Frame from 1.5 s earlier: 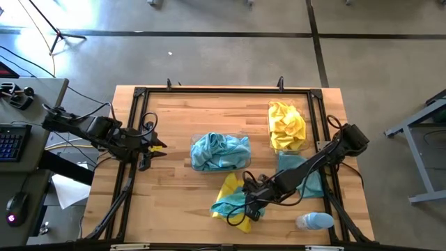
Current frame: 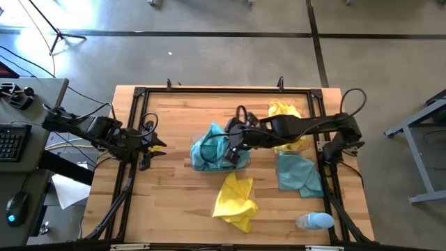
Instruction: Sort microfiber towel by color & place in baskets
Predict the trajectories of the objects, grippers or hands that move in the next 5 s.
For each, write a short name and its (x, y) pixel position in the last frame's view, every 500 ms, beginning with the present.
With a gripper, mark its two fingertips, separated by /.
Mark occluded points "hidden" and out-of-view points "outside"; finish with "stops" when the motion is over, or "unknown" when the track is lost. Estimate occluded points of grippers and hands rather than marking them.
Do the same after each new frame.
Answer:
teal microfiber towel: (216, 143) (216, 149) (216, 153) (215, 154) (215, 153) (215, 153) (215, 155) stops
robot's right gripper: (228, 137)/(228, 137) (213, 149)/(213, 149) (213, 162)/(213, 162) (208, 163)/(210, 160) (209, 159)/(214, 152) (210, 140)/(213, 137) (213, 151)/(214, 151) (213, 151)/(214, 150) (211, 153)/(214, 150) (212, 156)/(218, 149) (227, 175)/(232, 168)

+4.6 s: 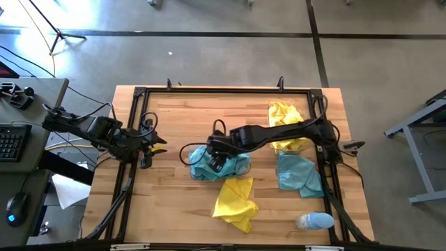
yellow microfiber towel: (236, 203) (236, 203) (236, 203) (238, 204) (250, 198) (269, 166) (288, 133) (290, 128) (288, 130) (286, 127) (286, 126)
robot's left gripper: (167, 144)/(167, 150) (167, 144)/(167, 150) (167, 144)/(167, 150) (167, 144)/(167, 150) (167, 144)/(167, 150) (168, 141)/(168, 148) (168, 136)/(168, 143) (167, 134)/(168, 141) stops
robot's right gripper: (215, 157)/(221, 150) (228, 181)/(234, 174) (236, 200)/(242, 192) (237, 207)/(242, 200) (252, 201)/(253, 199) (268, 154)/(268, 154) (295, 129)/(295, 129) (292, 139)/(292, 139) (291, 140)/(291, 140) (284, 146)/(285, 146) (282, 144)/(289, 143)

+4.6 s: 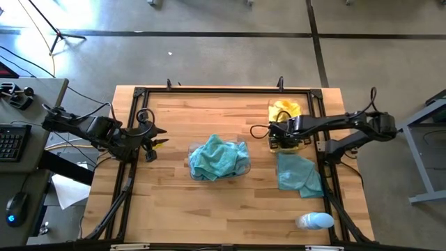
robot's right gripper: (284, 146)/(285, 146) (282, 142)/(289, 142) (285, 133)/(293, 133) (285, 123)/(293, 123) (281, 132)/(289, 132) (287, 137)/(296, 137) (282, 136)/(288, 135) (287, 134)/(293, 134) (283, 122)/(287, 123) (286, 124)/(286, 124) (282, 128)/(282, 128)

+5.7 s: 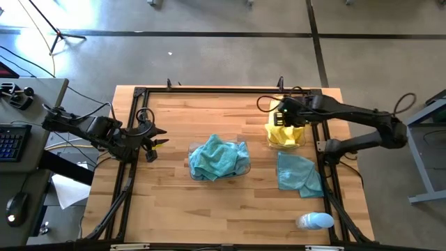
teal microfiber towel: (299, 174) (299, 174) (299, 174) (295, 175) (287, 175) (272, 172) (259, 165) (244, 155) (233, 152) (228, 155) (226, 158)
robot's left gripper: (167, 133)/(169, 139) (167, 134)/(169, 140) (167, 138)/(168, 144) (167, 139)/(168, 145) (178, 140)/(179, 145) (201, 146)/(202, 154) (220, 146)/(221, 154) (216, 147)/(217, 155) (210, 144)/(211, 152) (224, 146)/(226, 154) (227, 146)/(229, 154)
robot's right gripper: (285, 123)/(289, 123) (275, 140)/(281, 140) (289, 168)/(295, 168) (286, 179)/(293, 178) (284, 183)/(284, 183) (274, 175)/(274, 175) (264, 162)/(264, 162) (245, 153)/(245, 153) (232, 149)/(232, 149) (226, 149)/(226, 149) (226, 153)/(226, 153)

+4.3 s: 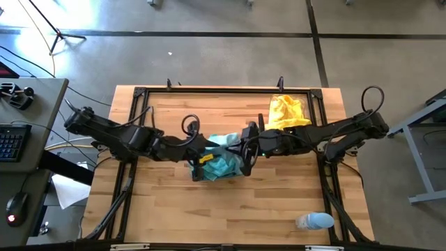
robot's left gripper: (219, 145)/(220, 153) (227, 146)/(229, 154) (223, 149)/(223, 153) (219, 144)/(219, 144) (197, 145)/(197, 145) (213, 153)/(213, 153) (226, 162)/(226, 162) (230, 162)/(230, 162) (234, 163)/(235, 165) (233, 161)/(236, 166) (227, 150)/(230, 155)
robot's right gripper: (227, 148)/(227, 148) (226, 153)/(226, 153) (226, 153)/(226, 153) (228, 156)/(229, 151) (244, 162)/(246, 156) (245, 159)/(247, 153) (251, 166)/(254, 160) (261, 177)/(265, 171) (264, 178)/(267, 172) (266, 177)/(269, 171) (266, 173)/(269, 167)

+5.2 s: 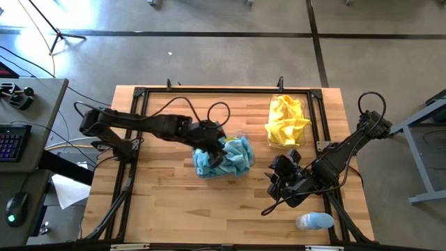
robot's left gripper: (225, 148)/(227, 153) (218, 158)/(219, 158) (194, 153)/(194, 154) (181, 148)/(181, 148) (178, 145)/(178, 145) stops
robot's right gripper: (266, 173)/(269, 167) (265, 170)/(269, 165) (264, 167)/(268, 162) (262, 162)/(266, 157) (263, 158)/(266, 154) (267, 160)/(267, 160) (270, 163)/(270, 163) (287, 154)/(287, 154) (282, 155)/(282, 155) stops

